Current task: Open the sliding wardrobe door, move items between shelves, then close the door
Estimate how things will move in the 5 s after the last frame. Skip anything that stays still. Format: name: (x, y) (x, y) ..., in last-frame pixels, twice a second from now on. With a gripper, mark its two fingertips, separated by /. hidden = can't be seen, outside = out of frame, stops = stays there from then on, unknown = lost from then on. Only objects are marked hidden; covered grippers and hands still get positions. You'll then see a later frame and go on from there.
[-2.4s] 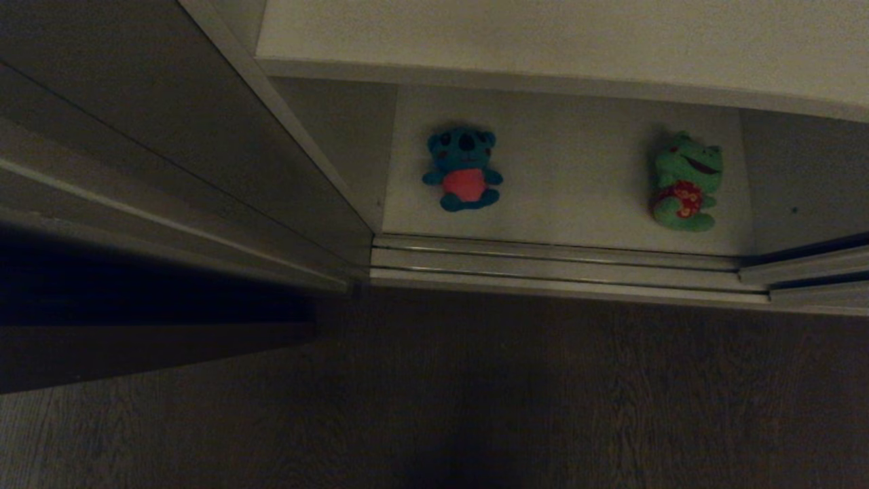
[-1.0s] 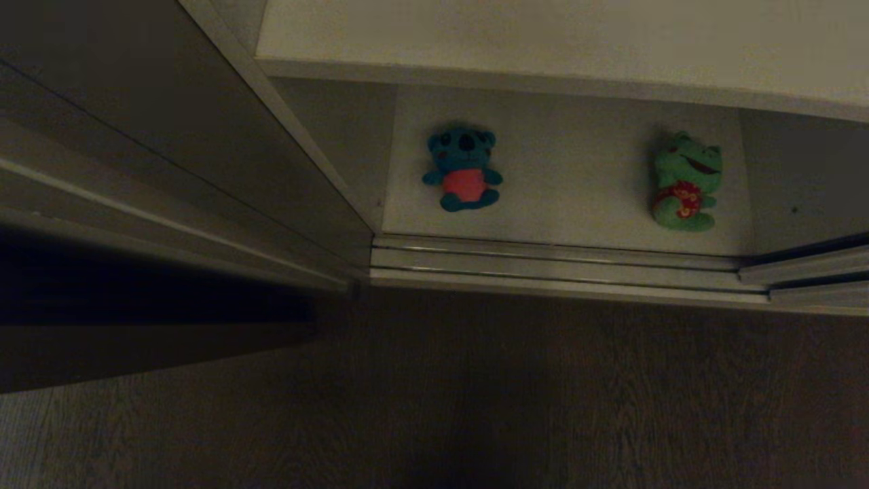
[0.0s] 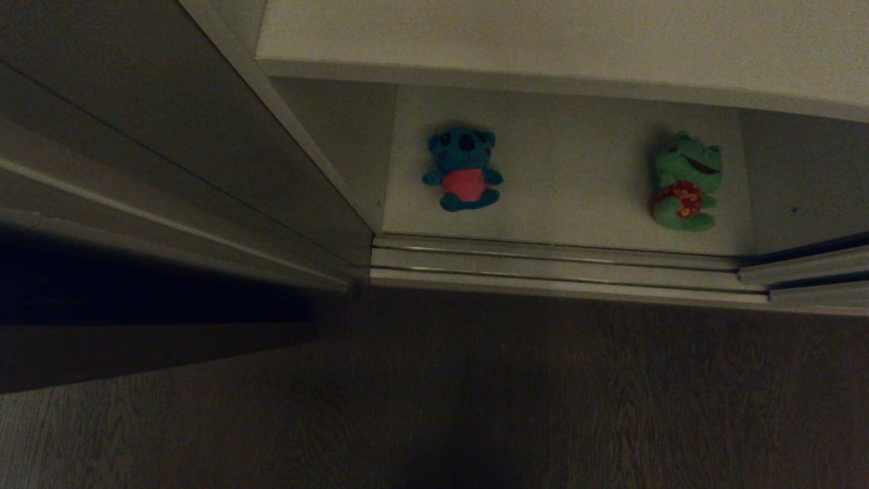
pale green sliding wardrobe door: (827, 295) (827, 295) (827, 295) (826, 296) (821, 302) (817, 311) (813, 320) (810, 330) (808, 333) stops

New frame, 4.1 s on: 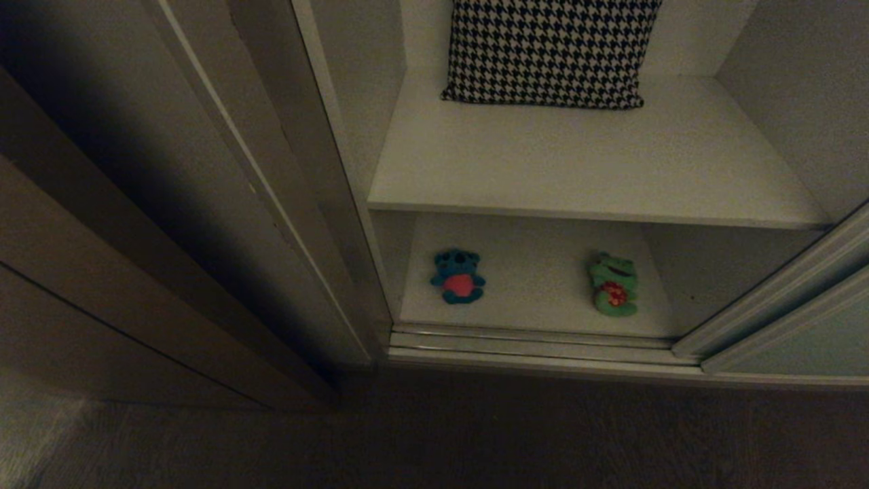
pale green sliding wardrobe door: (808, 334) (805, 334) (803, 334) (797, 332) (785, 315) (779, 303) stops

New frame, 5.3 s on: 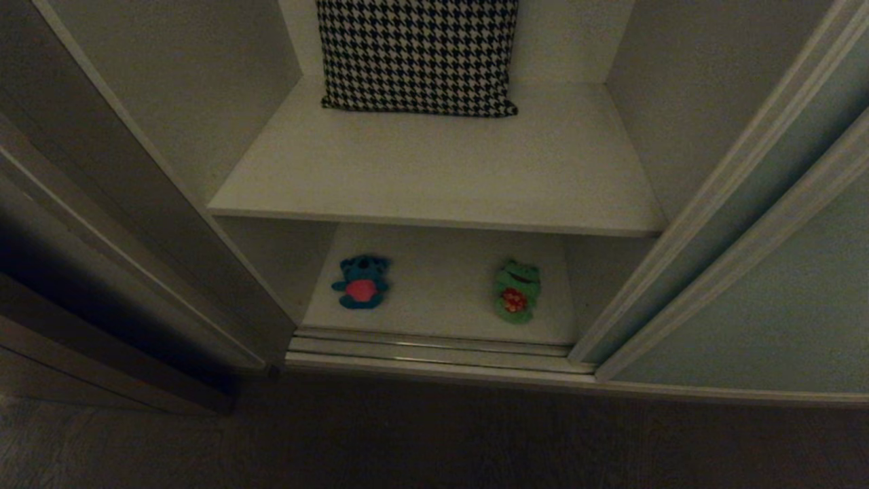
pale green sliding wardrobe door: (777, 296) (777, 296) (777, 296) (777, 296) (777, 296) (776, 293) (769, 281) (744, 252) (718, 223) (696, 199) (686, 197)
robot's right gripper: outside outside outside outside (861, 180)/(862, 181) (854, 179)/(855, 180) (805, 175)/(806, 176) (705, 186)/(706, 187) (712, 236)/(712, 235) (788, 239)/(788, 238) (798, 254)/(799, 253)

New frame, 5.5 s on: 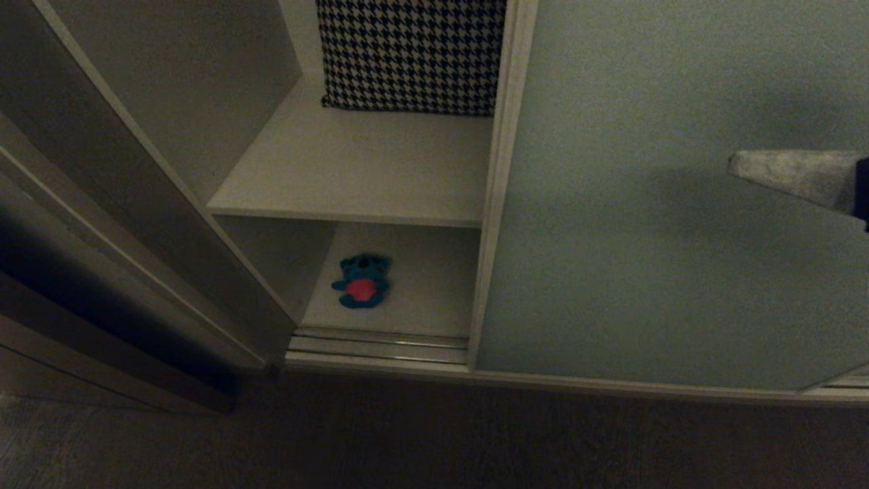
pale green sliding wardrobe door: (676, 194) (678, 195) (680, 196) (680, 196) (680, 196) (680, 196) (672, 193) (649, 189) (631, 185) (621, 181) (618, 181)
robot's right gripper: (736, 162)/(737, 161) (640, 108)/(641, 107) (582, 108)/(583, 108) (535, 112)/(537, 111) (532, 112)/(533, 112) (546, 117)/(548, 117) (512, 105)/(514, 104) (437, 132)/(439, 132) (484, 136)/(486, 136) (724, 157)/(725, 156) outside

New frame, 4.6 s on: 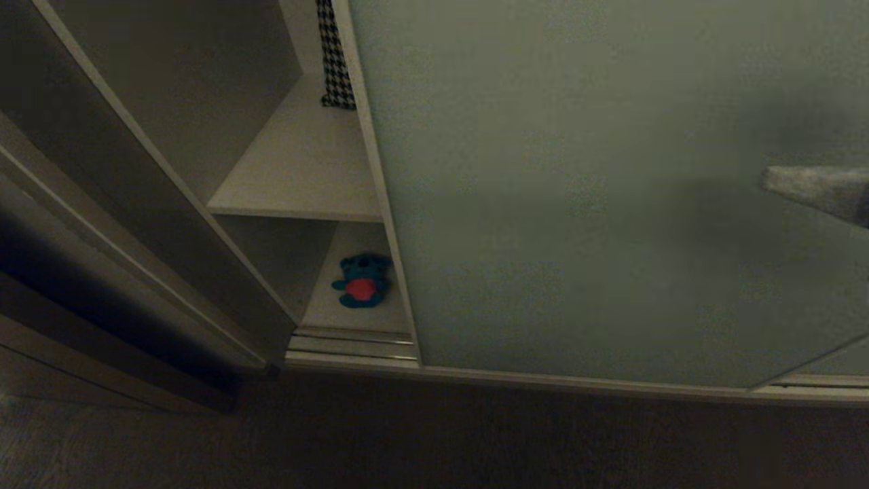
robot's right gripper: (770, 175)/(771, 175) outside outside outside stops

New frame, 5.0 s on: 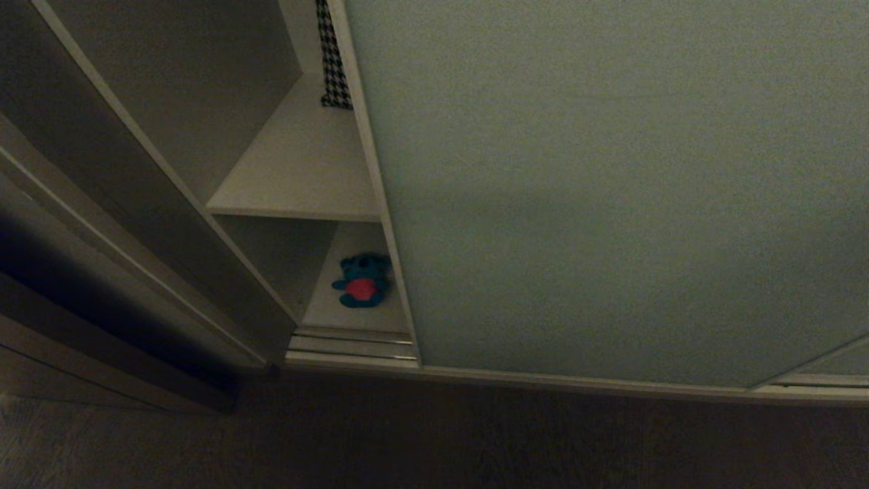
pale green sliding wardrobe door: (618, 181) (617, 180) (612, 179) (586, 172) (557, 166) (527, 161) (509, 158) (503, 156) stops

